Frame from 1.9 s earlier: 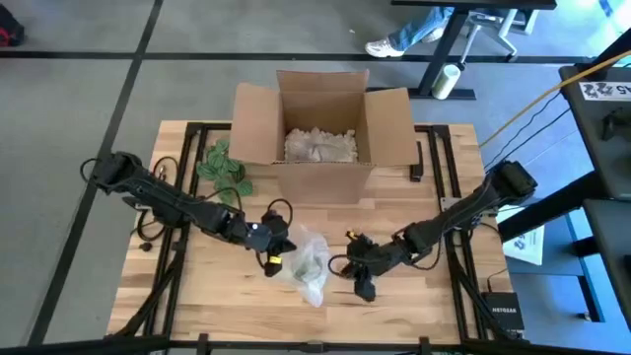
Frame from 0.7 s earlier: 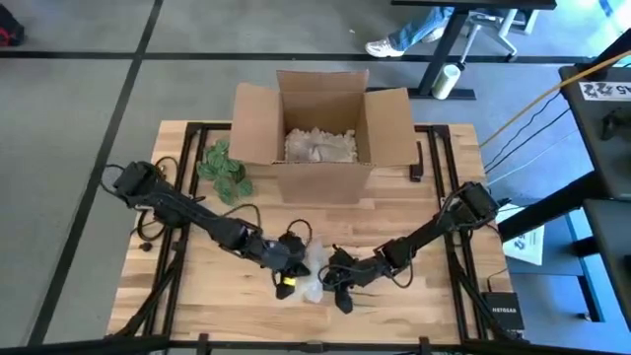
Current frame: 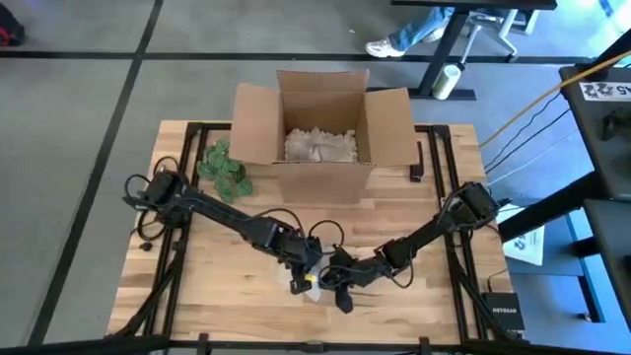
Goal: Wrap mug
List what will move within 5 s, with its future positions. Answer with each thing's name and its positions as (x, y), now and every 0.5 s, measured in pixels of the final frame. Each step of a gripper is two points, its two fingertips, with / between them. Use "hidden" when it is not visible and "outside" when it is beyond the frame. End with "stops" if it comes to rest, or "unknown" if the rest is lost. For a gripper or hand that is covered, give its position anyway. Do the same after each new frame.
right gripper: (321, 285)/(320, 282) (322, 282)/(321, 279) (329, 281)/(328, 278) (336, 279)/(335, 276) (337, 279)/(336, 276) (337, 279)/(336, 276) (336, 281)/(335, 278) (338, 286)/(338, 281) (348, 289)/(347, 282) (355, 290)/(354, 284) (354, 288)/(353, 282)

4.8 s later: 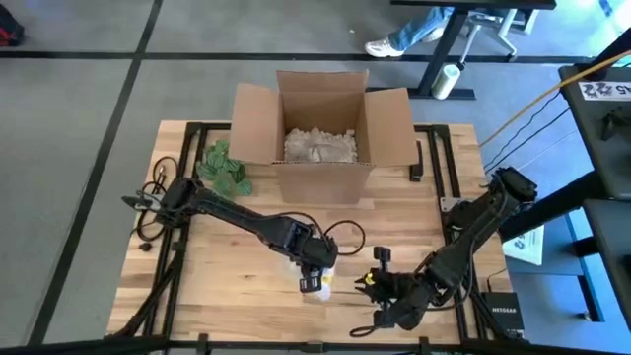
pale green mug: hidden hidden hidden (311, 262) (311, 262) (311, 262) hidden hidden hidden hidden (275, 189)
bubble wrap sheet: (308, 268) (308, 267) (308, 266) (309, 265) (309, 265) (309, 264) (309, 263) (310, 263) (307, 256) (286, 227) (273, 188)
left gripper: (306, 265)/(309, 263) (296, 265)/(298, 262) (287, 264)/(288, 261) (278, 263)/(278, 260) (267, 256)/(267, 254) (257, 249)/(257, 247) (252, 248)/(252, 245) (251, 249)/(251, 247) (246, 258)/(246, 255) stops
right gripper: (355, 288)/(354, 282) (353, 288)/(352, 282) (352, 288)/(351, 282) (350, 288)/(349, 282) (331, 284)/(328, 270) (312, 280)/(307, 259) (312, 276)/(308, 257) (313, 271)/(312, 263) (311, 265)/(310, 259) (303, 242)/(302, 237) (297, 209)/(296, 205)

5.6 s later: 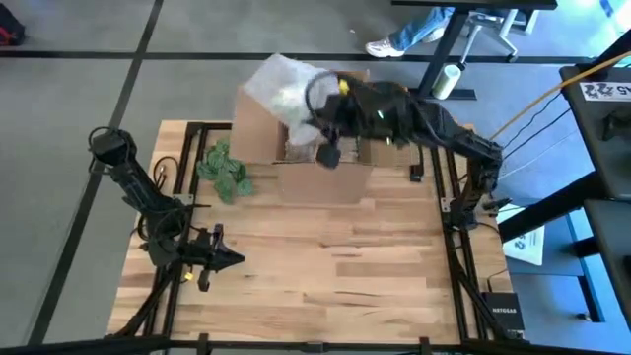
pale green mug: (290, 102) (303, 124) (309, 145) (309, 147) (310, 148) (311, 147) (315, 148) stops
bubble wrap sheet: (288, 96) (302, 120) (308, 141) (309, 143) (310, 144) (310, 142) stops
left gripper: (245, 260)/(245, 257) (249, 252)/(249, 250) (256, 242)/(256, 239) (256, 243)/(256, 241) (256, 243)/(256, 241) (256, 243)/(256, 241) (256, 244)/(256, 241) (251, 240)/(251, 237) (238, 228)/(238, 225) (225, 215)/(225, 212) (214, 204)/(214, 201)
right gripper: (305, 123)/(304, 118) (315, 135)/(313, 130) (318, 149)/(316, 144) (317, 150)/(314, 143) (317, 153)/(313, 138) (317, 149)/(313, 133) (326, 137)/(322, 120) (333, 141)/(331, 125) (326, 179)/(325, 168) (319, 217)/(318, 211) (304, 246)/(302, 243)

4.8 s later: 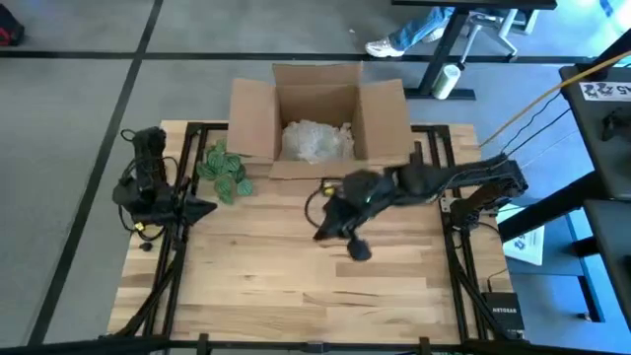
left gripper: (217, 207)/(217, 204) (212, 195)/(212, 192) (213, 207)/(213, 204) (213, 232)/(213, 230) (217, 241)/(217, 239) (230, 224)/(230, 222) (241, 209)/(241, 206) (243, 195)/(243, 192) (244, 183)/(244, 180) stops
right gripper: (315, 240)/(314, 237) (301, 251)/(299, 248) (304, 258)/(302, 255) (302, 263)/(300, 261) (297, 266)/(296, 263) (297, 268)/(296, 265) (297, 272)/(296, 269) (298, 262)/(296, 259) (302, 250)/(300, 247) (330, 240)/(328, 238) (357, 231)/(356, 228)

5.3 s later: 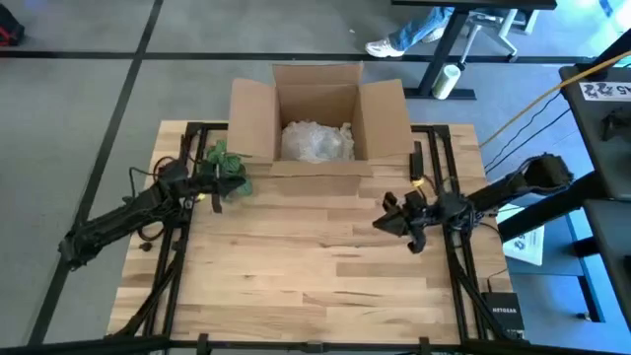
left gripper: (246, 181)/(246, 178) (245, 179)/(245, 176) (244, 177)/(244, 172) (243, 178)/(243, 166) (240, 176)/(240, 164) (239, 166)/(239, 163) stops
right gripper: (374, 226)/(373, 223) (384, 211)/(383, 208) (395, 203)/(394, 200) (392, 204)/(391, 201) (390, 197)/(390, 194) stops

